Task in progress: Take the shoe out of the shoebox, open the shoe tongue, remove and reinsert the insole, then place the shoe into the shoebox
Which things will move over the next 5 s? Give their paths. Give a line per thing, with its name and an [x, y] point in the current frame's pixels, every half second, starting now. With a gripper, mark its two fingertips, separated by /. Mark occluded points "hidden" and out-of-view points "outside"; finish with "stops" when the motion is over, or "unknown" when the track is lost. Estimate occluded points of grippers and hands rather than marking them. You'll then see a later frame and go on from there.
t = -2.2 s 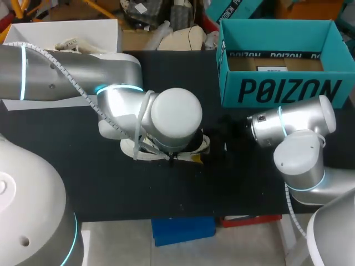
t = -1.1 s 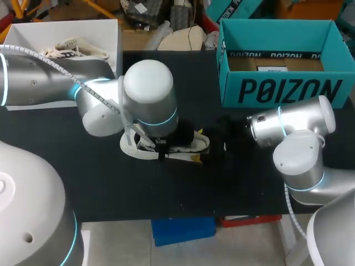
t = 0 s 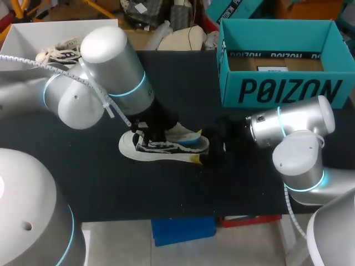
blue and white insole: [166, 142] [168, 143] [169, 144] [170, 144] [171, 143] [172, 142] [175, 143] [181, 140] [182, 129] [182, 117] [183, 106]
robot's left gripper: [163, 144]/[163, 144] [171, 144]/[171, 145] [173, 139]/[170, 153] [178, 136]/[175, 150] [189, 137]/[187, 149] [196, 138]/[193, 148] [198, 146]/[197, 148] [204, 143]/[203, 145] [206, 123]/[205, 126] [196, 114]/[195, 116] [195, 87]/[194, 89]

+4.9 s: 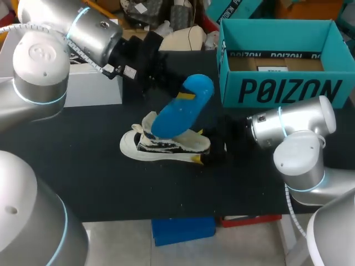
blue and white insole: [182, 108] [188, 100] [189, 91] [192, 85] [201, 62] [197, 67] [196, 70] stops
robot's left gripper: [196, 94]/[195, 96] [199, 75]/[199, 77] [195, 64]/[194, 66] [197, 51]/[195, 53] [207, 9]/[206, 9] [197, 14]/[196, 14] stops
robot's right gripper: [191, 159]/[194, 141] [191, 159]/[194, 141] [191, 159]/[194, 141] [191, 159]/[194, 141] [191, 159]/[194, 141] [191, 159]/[194, 140] [199, 156]/[201, 135] [209, 150]/[207, 129] [207, 149]/[205, 127] [205, 149]/[203, 127] [201, 150]/[199, 128]

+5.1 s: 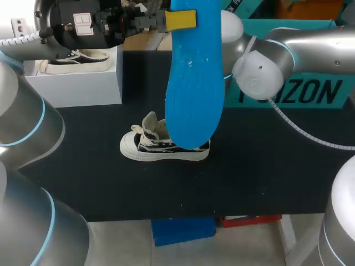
robot's right gripper: [201, 150]/[199, 128] [199, 150]/[198, 128] [198, 148]/[197, 126] [201, 148]/[200, 126] [202, 150]/[201, 129] [202, 155]/[201, 134] [201, 158]/[201, 137] [204, 157]/[204, 136] [208, 147]/[207, 124] [198, 138]/[195, 117] [185, 136]/[182, 114]

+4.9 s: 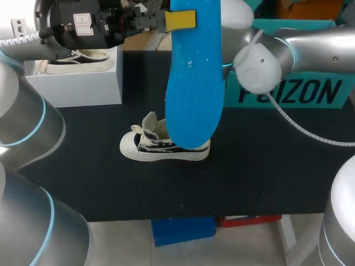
black and cream canvas sneaker: [165, 143] [165, 142] [165, 142] [166, 141] [170, 132] [174, 123] [178, 113] [182, 102] [179, 119] [180, 123] [180, 126]
robot's right gripper: [188, 136]/[185, 114] [177, 136]/[174, 115] [174, 138]/[173, 121] [173, 131]/[172, 130] [172, 130]/[172, 130] [188, 112]/[188, 112] [191, 100]/[191, 100] [193, 103]/[193, 103] [190, 118]/[190, 118] [188, 129]/[188, 129] [188, 129]/[199, 129]

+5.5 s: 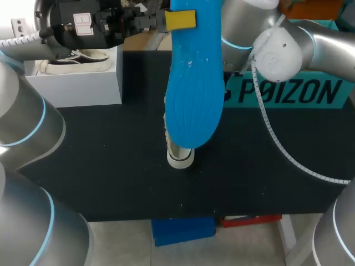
blue and white insole: [195, 70] [195, 70] [195, 70] [195, 70] [195, 71] [193, 76] [193, 86] [196, 94] [195, 106] [189, 128] [189, 136]
robot's left gripper: [196, 16]/[195, 17] [196, 16]/[195, 17] [196, 16]/[195, 17] [196, 16]/[195, 17] [196, 16]/[195, 17] [197, 36]/[196, 37] [197, 63]/[196, 66] [196, 68]/[196, 70] [195, 98]/[195, 101] [190, 133]/[189, 137] [192, 138]/[192, 142]
robot's right gripper: [180, 109]/[206, 115] [189, 102]/[212, 112] [199, 94]/[216, 109] [198, 85]/[209, 104] [199, 80]/[203, 101] stops

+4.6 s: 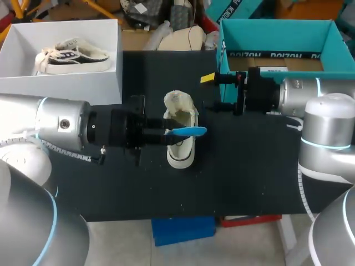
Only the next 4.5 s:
blue and white insole: [187, 132] [189, 137] [172, 154] [174, 154] [177, 152] [177, 135] [177, 115] [176, 110] stops
robot's left gripper: [190, 133]/[190, 136] [192, 143]/[191, 147] [176, 173]/[175, 175] [174, 170]/[174, 172] [179, 178]/[179, 180] [176, 156]/[176, 158] [178, 134]/[178, 136] [178, 131]/[178, 133] stops
robot's right gripper: [200, 81]/[201, 102] [200, 81]/[201, 102] [200, 82]/[201, 103] [200, 82]/[201, 102] [200, 82]/[201, 103] [200, 82]/[201, 103] [200, 82]/[201, 103] [196, 85]/[198, 105] [180, 96]/[183, 108] [173, 105]/[174, 110]

